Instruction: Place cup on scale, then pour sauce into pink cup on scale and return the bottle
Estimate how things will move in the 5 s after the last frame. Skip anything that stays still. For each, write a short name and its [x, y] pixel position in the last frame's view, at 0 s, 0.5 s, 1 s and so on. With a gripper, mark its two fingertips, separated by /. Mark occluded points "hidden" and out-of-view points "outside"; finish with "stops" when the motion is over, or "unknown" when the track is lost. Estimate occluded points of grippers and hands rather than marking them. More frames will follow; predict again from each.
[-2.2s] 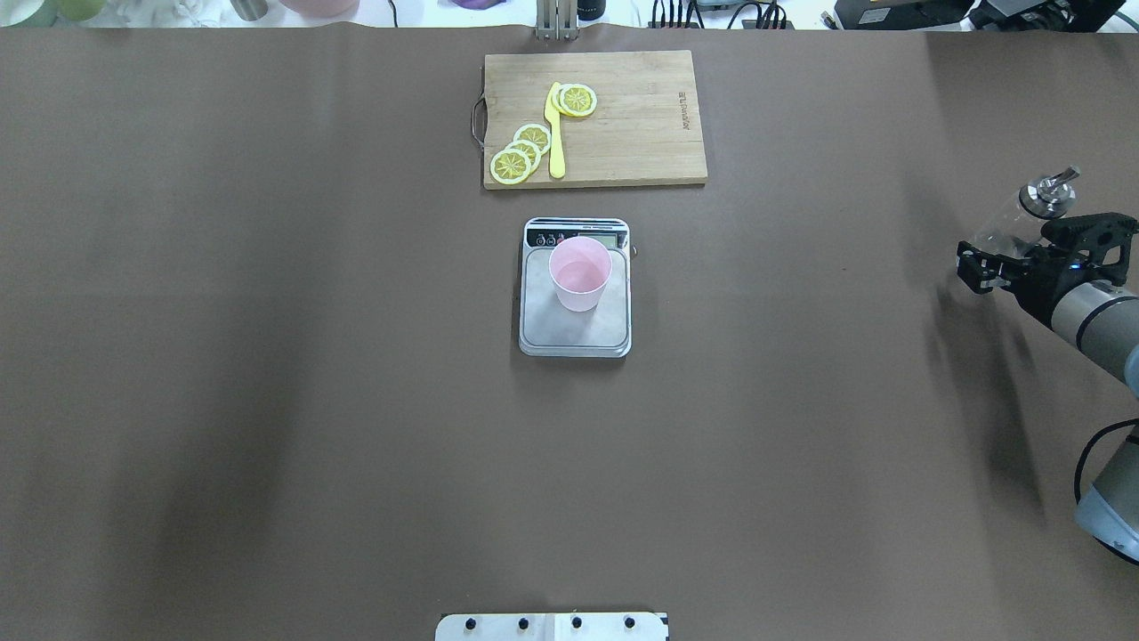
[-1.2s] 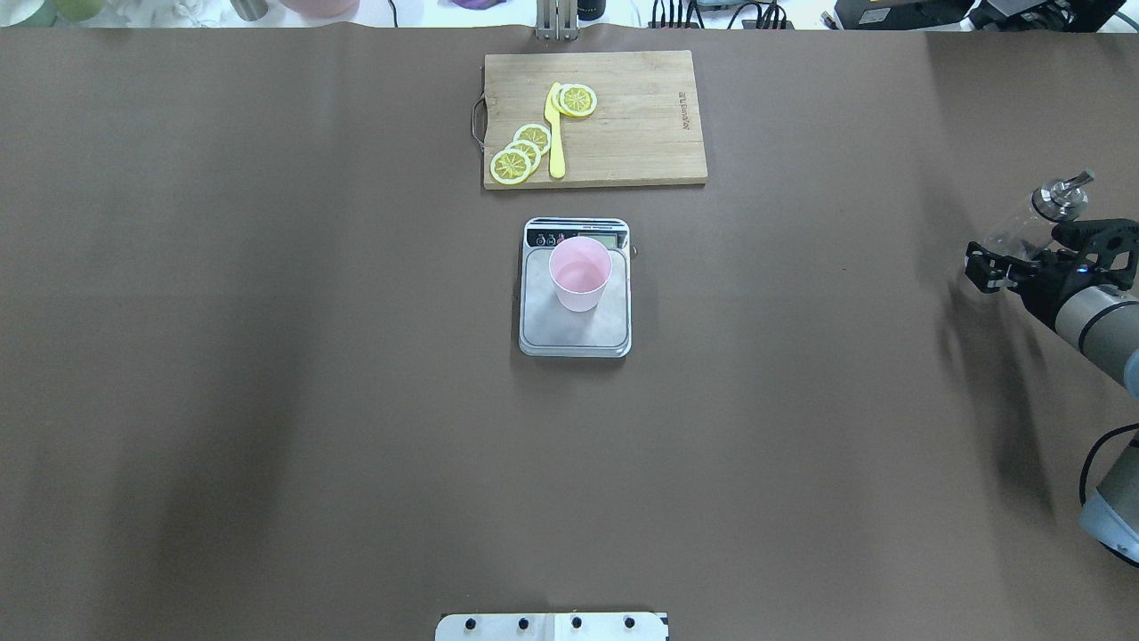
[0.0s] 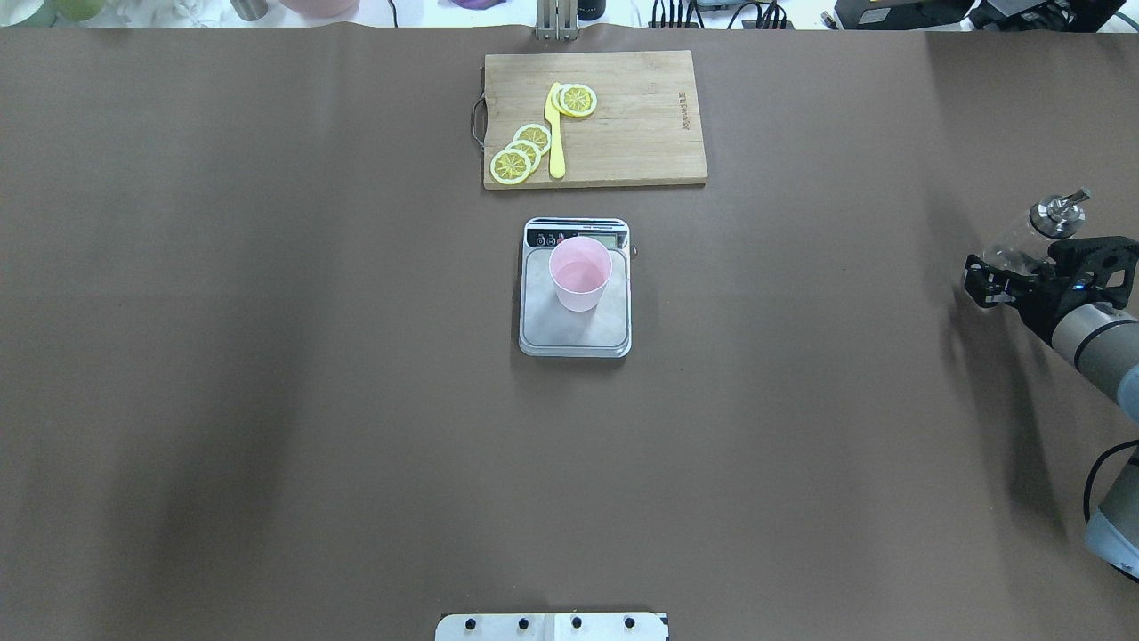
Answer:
robot's right gripper: [969, 260]/[1014, 257] [966, 263]/[1011, 260] [961, 265]/[1019, 261] [957, 268]/[1020, 263] [988, 293]/[1050, 286] [1027, 321]/[1089, 314] [1059, 325]/[1122, 318] outside outside outside outside

